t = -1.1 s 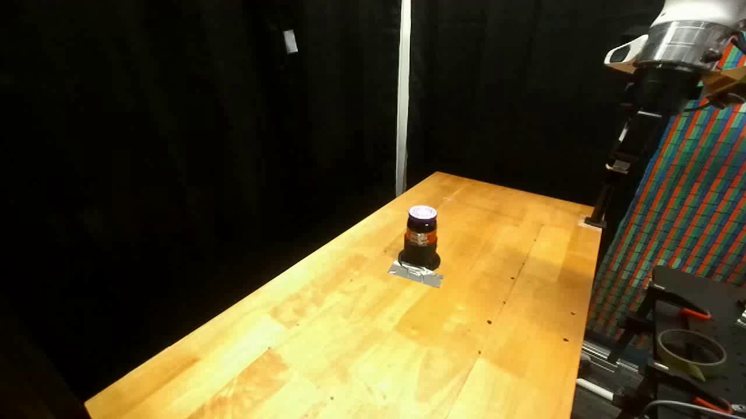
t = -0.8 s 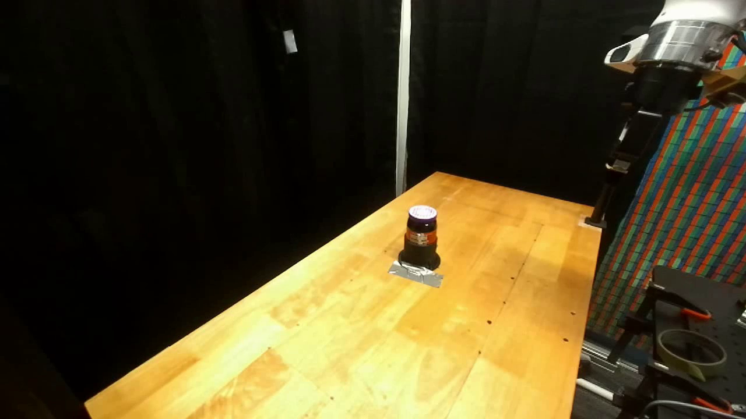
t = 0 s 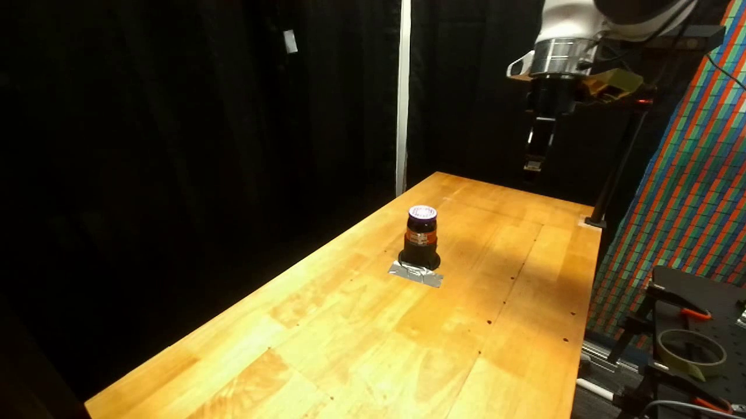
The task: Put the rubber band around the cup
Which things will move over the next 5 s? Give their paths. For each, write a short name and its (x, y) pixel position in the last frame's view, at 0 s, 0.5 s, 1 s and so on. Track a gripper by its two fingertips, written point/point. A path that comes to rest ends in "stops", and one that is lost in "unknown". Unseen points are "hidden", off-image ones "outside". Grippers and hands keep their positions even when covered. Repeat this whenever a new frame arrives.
rubber band: (534, 166) (459, 179) (414, 194) (405, 209) (411, 213) (415, 218) (417, 221) (424, 225) (432, 230) stops
gripper: (529, 175)/(528, 183) (463, 182)/(453, 191) (423, 195)/(409, 208) (413, 208)/(400, 221) (423, 216)/(410, 230) (427, 219)/(416, 235) (429, 220)/(415, 237) (437, 221)/(421, 238) (460, 234)/(444, 252) (459, 240)/(445, 256) (464, 238)/(461, 242)

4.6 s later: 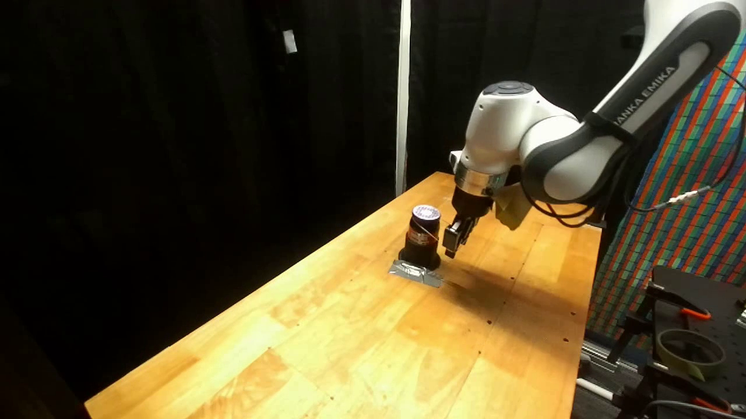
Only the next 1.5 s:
gripper: (460, 242)/(449, 256) (463, 235)/(461, 238) (457, 217)/(454, 220) (454, 221)/(452, 225)

